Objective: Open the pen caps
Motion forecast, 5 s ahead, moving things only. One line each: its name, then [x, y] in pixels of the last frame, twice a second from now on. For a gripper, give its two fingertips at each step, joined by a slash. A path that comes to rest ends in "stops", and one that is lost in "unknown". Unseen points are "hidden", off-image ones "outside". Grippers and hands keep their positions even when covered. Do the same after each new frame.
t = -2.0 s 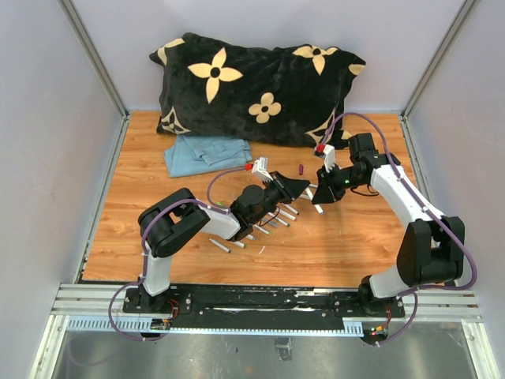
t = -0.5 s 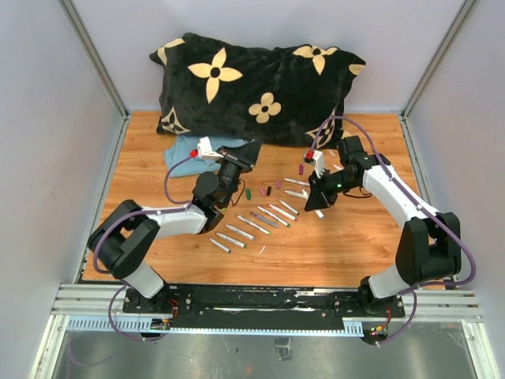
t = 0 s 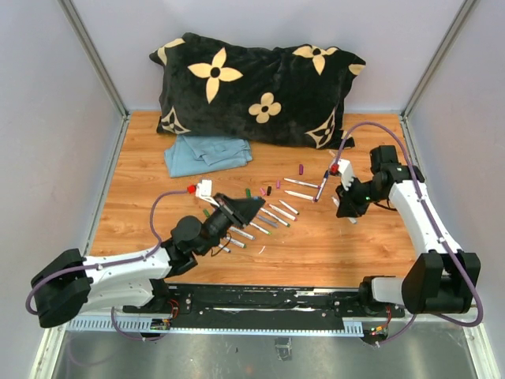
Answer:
white marker with light blue tip: [344, 210] [359, 236] [354, 239] [350, 242] [347, 245] [343, 249] stops
light blue pen cap: [257, 198] hidden hidden hidden hidden [334, 230] [348, 229] stops
robot's left gripper: [262, 198]/[263, 198] [292, 227]/[294, 227] [316, 235]/[319, 234] [314, 231]/[317, 231] [311, 230]/[316, 229] [310, 230]/[318, 228] [300, 228]/[314, 228] [270, 225]/[292, 234] [236, 217]/[257, 222] [224, 216]/[245, 220] [223, 216]/[244, 220]
robot's right gripper: [338, 214]/[339, 212] [353, 240]/[353, 237] [349, 243]/[349, 241] [345, 248]/[346, 246] [344, 249]/[345, 246] [342, 252]/[346, 245] [349, 230]/[356, 218] [344, 201]/[362, 178] [328, 183]/[347, 173] [326, 180]/[336, 180] [322, 182]/[330, 182]

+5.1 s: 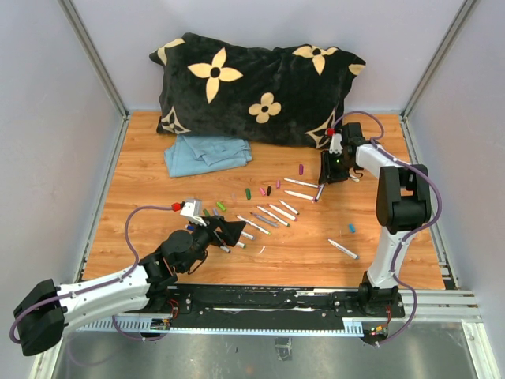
white marker with dark blue tip: [321, 187] [326, 190] [333, 194] [337, 195] [337, 194] [336, 192] [325, 184] [308, 189] [303, 192] [300, 195] [296, 196]
dark blue pen cap: hidden hidden hidden hidden hidden [326, 177] [315, 168] [297, 172] [291, 175] [287, 178] [284, 181]
robot's left gripper: [223, 216]/[244, 220] [222, 217]/[243, 220] [223, 218]/[243, 221] [227, 220]/[247, 224] [231, 220]/[249, 224] [239, 222]/[256, 226] [246, 219]/[260, 223] [246, 216]/[259, 220] [246, 215]/[259, 219] [248, 215]/[260, 219] [252, 213]/[264, 217]
robot's right gripper: [320, 183]/[328, 183] [323, 184]/[328, 184] [330, 191]/[333, 190] [334, 195]/[338, 193] [336, 196]/[337, 195] [335, 192]/[337, 191] [323, 183]/[324, 182] [305, 188]/[306, 187] [300, 192]/[301, 191] [297, 194]/[297, 194] [295, 196]/[295, 195]

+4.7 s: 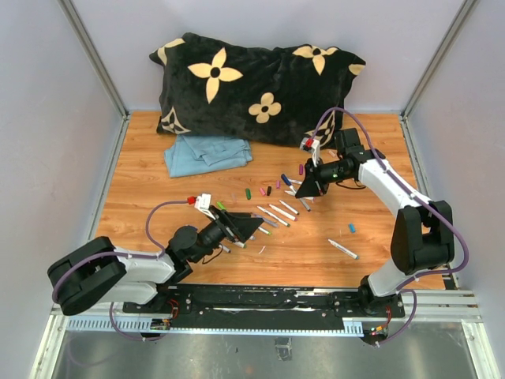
white marker with dark blue tip: [298, 196] [296, 197] [294, 198] [293, 200] [290, 201] [289, 202] [289, 204] [287, 205] [284, 205] [285, 204] [305, 195]
dark blue pen cap: [286, 179] [283, 181] [281, 183] [279, 184] [277, 185] hidden hidden hidden [226, 157] [219, 170] [219, 191]
robot's left gripper: [250, 214]/[262, 218] [253, 212]/[264, 216] [254, 211]/[265, 216] [256, 208]/[268, 213] [266, 193]/[279, 195] [269, 183]/[280, 179] [277, 184]/[279, 183] [276, 185]/[277, 185] [265, 179]/[267, 178] [210, 160]/[211, 159] [218, 183]/[219, 183]
robot's right gripper: [296, 195]/[296, 194] [293, 197]/[293, 196] [292, 198]/[292, 197] [291, 199]/[291, 198] [288, 201]/[288, 200] [287, 202]/[287, 201] [286, 204]/[287, 203] [282, 210]/[284, 202] [274, 209]/[274, 208] [277, 215]/[277, 213] [297, 201]/[298, 199]

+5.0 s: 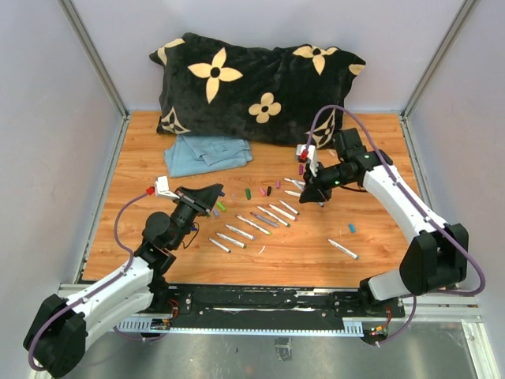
white marker with dark blue tip: [308, 193] [352, 198] [367, 220] [366, 222] [365, 225] stops
dark blue pen cap: [220, 193] [249, 214] hidden hidden hidden hidden hidden hidden hidden [331, 199] [331, 199]
robot's left gripper: [219, 185]/[221, 184] [249, 206]/[250, 206] [288, 209]/[290, 209] [320, 208]/[322, 207] [325, 209]/[328, 208] [330, 205]/[333, 204] [329, 204]/[333, 203] [323, 205]/[331, 202] [316, 203]/[329, 201] [268, 197]/[288, 205] [196, 160]/[221, 162]
robot's right gripper: [300, 200]/[301, 198] [345, 204]/[346, 203] [363, 227]/[364, 226] [363, 230]/[365, 229] [363, 230]/[365, 228] [363, 230]/[365, 228] [363, 230]/[365, 228] [362, 230]/[365, 228] [362, 228]/[366, 225] [369, 207]/[379, 199] [370, 177]/[397, 157]

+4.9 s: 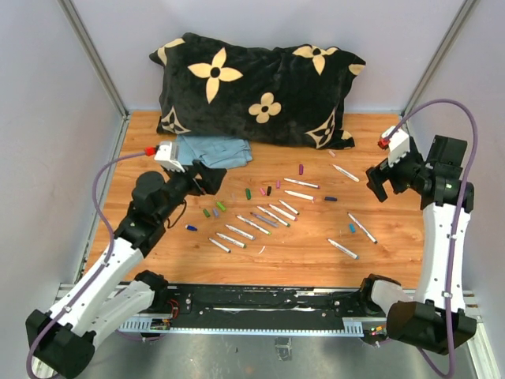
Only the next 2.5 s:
robot's left gripper: [201, 166]/[225, 169] [179, 138]/[208, 141] [173, 146]/[204, 149] [175, 150]/[205, 153] stops
robot's right gripper: [368, 184]/[393, 163] [373, 149]/[404, 132] [371, 146]/[402, 133] [373, 145]/[405, 136] stops

